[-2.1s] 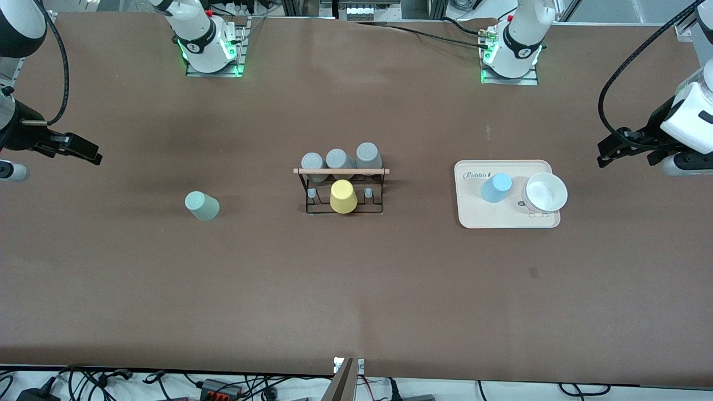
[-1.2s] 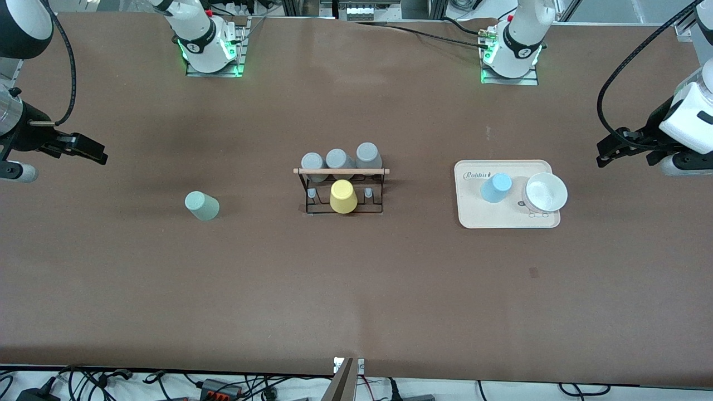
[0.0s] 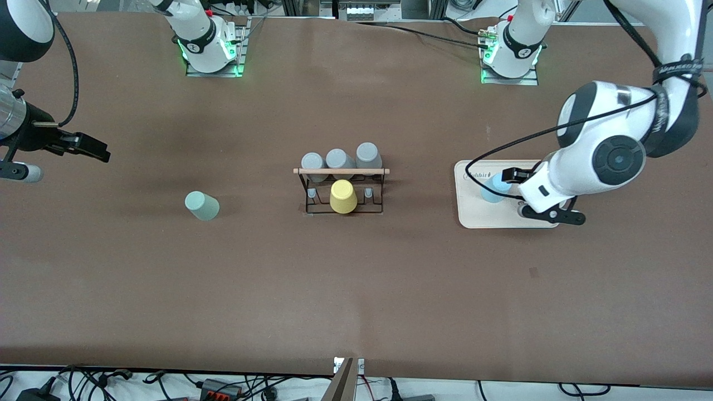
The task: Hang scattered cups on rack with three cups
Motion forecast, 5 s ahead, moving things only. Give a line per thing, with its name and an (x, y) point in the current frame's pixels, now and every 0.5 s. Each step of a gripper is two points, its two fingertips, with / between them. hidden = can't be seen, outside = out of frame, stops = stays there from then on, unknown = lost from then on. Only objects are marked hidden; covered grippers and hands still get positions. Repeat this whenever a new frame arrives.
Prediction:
blue cup: (497, 187) (497, 187) (497, 187) (497, 187) (495, 187) (494, 191) (490, 203) (486, 215) (471, 222) (424, 214) (389, 205)
robot's left gripper: (510, 180)/(546, 185) (492, 184)/(523, 188) (487, 179)/(517, 183) (488, 179)/(517, 182) (488, 180)/(517, 182) (487, 182)/(515, 184) (490, 183)/(510, 184) (498, 197)/(521, 199) (461, 212)/(485, 218) (407, 199)/(430, 207) (376, 180)/(398, 190)

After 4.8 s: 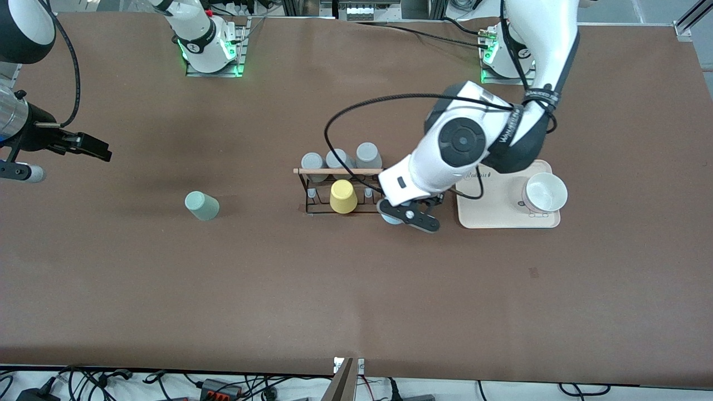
blue cup: (394, 208) (380, 200) (373, 193) (369, 190) (368, 192) (370, 195) (371, 201) stops
robot's left gripper: (389, 191)/(412, 200) (369, 176)/(391, 186) (365, 173)/(387, 184) (361, 171)/(382, 183) (361, 174)/(381, 185) (363, 177)/(383, 188) (365, 181)/(384, 192) (367, 182)/(397, 197) (424, 196)/(462, 206) (521, 221)/(562, 221) (587, 207)/(632, 204)
robot's right gripper: (67, 151)/(107, 157) (67, 151)/(107, 157) (67, 151)/(107, 157) (67, 151)/(107, 157) (67, 151)/(108, 157) (68, 152)/(108, 157) (69, 152)/(109, 158) (69, 152)/(109, 158) (70, 152)/(111, 158) (94, 168)/(133, 172) (155, 198)/(187, 198)

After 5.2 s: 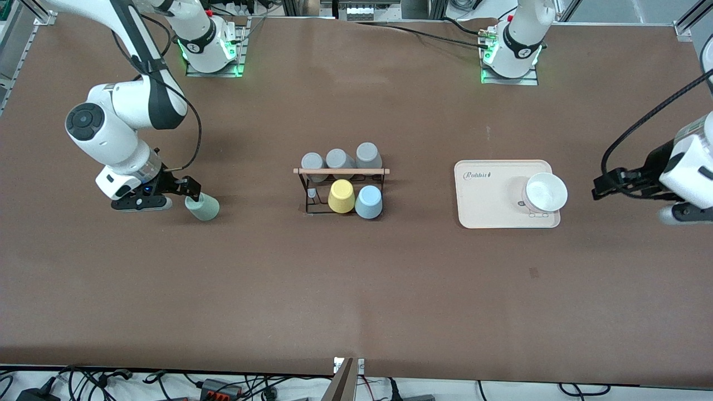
mint green cup: (202, 205) (202, 205) (202, 205) (202, 205) (202, 205) (202, 207) (195, 207) (242, 200) (292, 200) (302, 196) (309, 194)
robot's left gripper: (595, 196)/(640, 193) (604, 173)/(649, 171) (600, 166)/(644, 164) (607, 166)/(652, 164) stops
robot's right gripper: (164, 201)/(195, 199) (169, 202)/(200, 199) (174, 203)/(204, 200) (182, 204)/(212, 200) (185, 203)/(214, 199) (192, 203)/(212, 201) (174, 202)/(196, 200) (229, 190)/(253, 194) (278, 191)/(301, 196) (293, 183)/(316, 188) (295, 184)/(317, 189)

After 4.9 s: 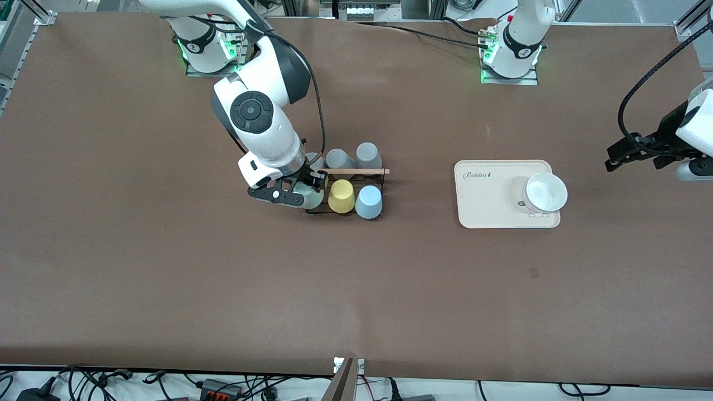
robot's right gripper: (295, 184)/(317, 188) (300, 186)/(322, 190) (299, 185)/(320, 189) (294, 185)/(325, 190) (248, 188)/(282, 197) (120, 183)/(160, 189) (32, 157)/(77, 161) (41, 156)/(85, 159) (44, 157)/(87, 159) stops

